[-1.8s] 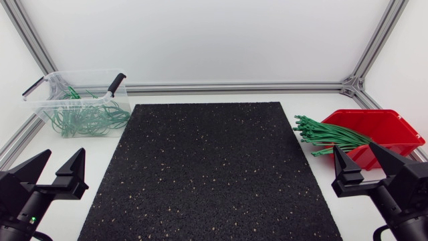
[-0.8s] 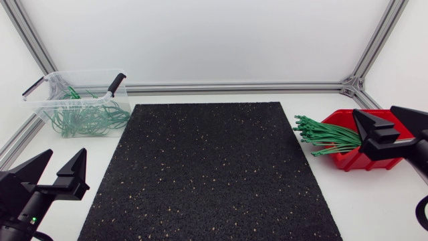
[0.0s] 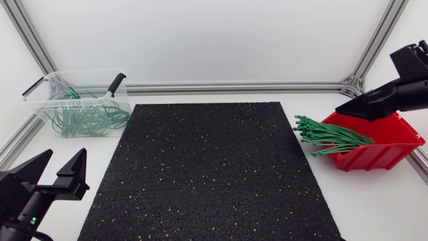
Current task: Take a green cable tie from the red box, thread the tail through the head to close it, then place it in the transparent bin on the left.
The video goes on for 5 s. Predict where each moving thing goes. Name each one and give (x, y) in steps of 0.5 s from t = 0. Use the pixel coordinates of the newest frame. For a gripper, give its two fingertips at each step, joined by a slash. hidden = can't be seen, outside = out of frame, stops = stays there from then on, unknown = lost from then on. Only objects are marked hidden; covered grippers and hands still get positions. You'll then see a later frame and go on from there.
robot's right gripper: (332, 111)/(354, 101) (338, 147)/(344, 122) (332, 183)/(327, 155) (335, 182)/(330, 151) (331, 182)/(326, 152) (333, 186)/(328, 155) (331, 180)/(326, 151) (336, 187)/(330, 158) (337, 181)/(333, 154) (335, 169)/(334, 156) (335, 162)/(334, 155)

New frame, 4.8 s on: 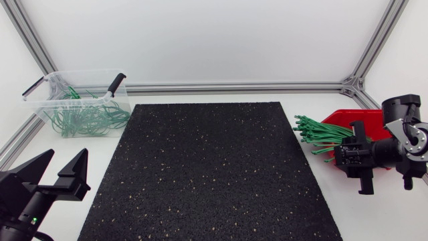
green cable tie: (350, 151) (350, 152) (348, 149) (362, 139) (371, 108) (334, 146) (293, 189) (247, 196) (227, 192) (215, 185) (210, 182)
robot's left gripper: (55, 150)/(91, 150) (55, 151)/(91, 150) (55, 151)/(91, 150) (56, 150)/(91, 150) (56, 150)/(91, 150) (62, 151)/(97, 152) (70, 150)/(102, 150) (109, 141)/(132, 145) (162, 136)/(174, 142) (182, 133)/(188, 132) (203, 132)/(210, 129)
robot's right gripper: (335, 166)/(333, 156) (333, 162)/(333, 156) (332, 158)/(332, 158) (340, 135)/(340, 135) (341, 95)/(341, 95) (304, 132)/(304, 132) (260, 176)/(260, 176) (224, 185)/(224, 185) (205, 155)/(205, 155) (198, 142)/(198, 142) (198, 147)/(198, 147)

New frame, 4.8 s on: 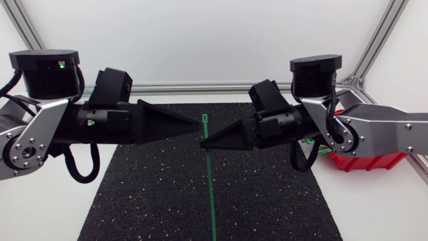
green cable tie: (210, 183) (211, 182) (211, 181) (211, 181) (211, 181) (209, 181) (204, 179) (195, 173) (193, 168) (191, 157) (185, 152)
robot's left gripper: (195, 130)/(202, 128) (207, 130)/(212, 126) (210, 130)/(213, 127) (212, 130)/(214, 128) (212, 130)/(213, 129) (213, 129)/(213, 129) (209, 124)/(209, 124) (198, 112)/(198, 112) (194, 107)/(194, 107) (192, 96)/(192, 96) (183, 89)/(184, 88)
robot's right gripper: (198, 146)/(198, 146) (197, 147)/(197, 147) (200, 142)/(200, 142) (200, 142)/(200, 142) (201, 143)/(201, 143) (197, 146)/(197, 146) (198, 146)/(199, 146) (219, 157)/(223, 142) (231, 168)/(237, 140) (246, 183)/(253, 150) (235, 144)/(244, 109)

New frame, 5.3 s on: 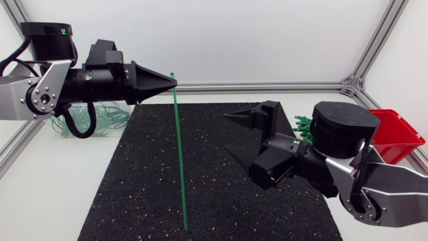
green cable tie: (180, 151) (181, 159) (178, 159) (178, 159) (178, 159) (178, 160) (179, 160) (183, 164) (187, 169) (194, 169) (193, 187)
robot's left gripper: (178, 85)/(178, 85) (181, 94)/(181, 94) (179, 93)/(179, 93) (179, 93)/(179, 93) (179, 94)/(179, 93) (179, 94)/(179, 94) (179, 94)/(179, 94) (182, 96)/(182, 96) (187, 103)/(187, 103) (194, 116)/(194, 116) (202, 128)/(203, 127)
robot's right gripper: (224, 148)/(223, 114) (196, 185)/(185, 164) (183, 207)/(174, 200) (180, 211)/(176, 209) (181, 212)/(178, 211) (181, 210)/(175, 208) (178, 206)/(177, 205) (177, 209)/(177, 209) (183, 215)/(183, 215) (188, 213)/(188, 213) outside

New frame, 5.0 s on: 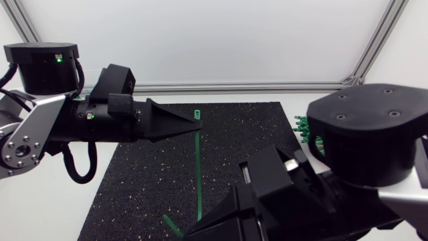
green cable tie: (193, 187) (196, 197) (196, 183) (202, 178) (209, 186) (215, 186) (213, 181) (210, 176) (208, 173) stops
robot's left gripper: (202, 128)/(203, 127) (207, 135)/(207, 135) (201, 128)/(201, 128) (205, 138)/(206, 138) (209, 142)/(209, 142) (210, 145)/(210, 145) (213, 132)/(213, 132) (208, 130)/(208, 130) (199, 122)/(199, 123) (201, 124)/(202, 125) (203, 125)/(203, 125)
robot's right gripper: outside outside (179, 177)/(179, 177) (181, 164)/(181, 164) (197, 179)/(197, 179) (207, 170)/(207, 170) (198, 160)/(198, 160) (201, 148)/(201, 148) (197, 146)/(197, 146) (195, 149)/(195, 149) (189, 148)/(189, 148)

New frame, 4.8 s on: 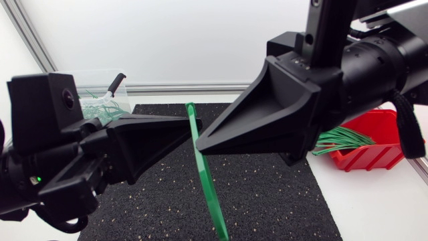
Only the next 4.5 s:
green cable tie: (205, 172) (205, 172) (205, 172) (210, 174) (216, 176) (222, 178) (222, 180) (229, 183) (222, 180) (222, 180)
robot's left gripper: (203, 125)/(203, 125) (203, 126)/(203, 126) (202, 125)/(202, 125) (204, 128)/(204, 129) (208, 129)/(208, 129) (215, 138)/(215, 139) (219, 143)/(219, 143) (220, 151)/(220, 151) (214, 154)/(214, 155) (214, 154)/(215, 155)
robot's right gripper: (192, 149)/(192, 149) (189, 149)/(189, 149) (193, 149)/(193, 149) (193, 148)/(193, 148) (195, 144)/(195, 144) (205, 134)/(205, 134) (204, 135)/(204, 135) (205, 118)/(212, 138) (215, 90)/(220, 115) (202, 110)/(207, 128)

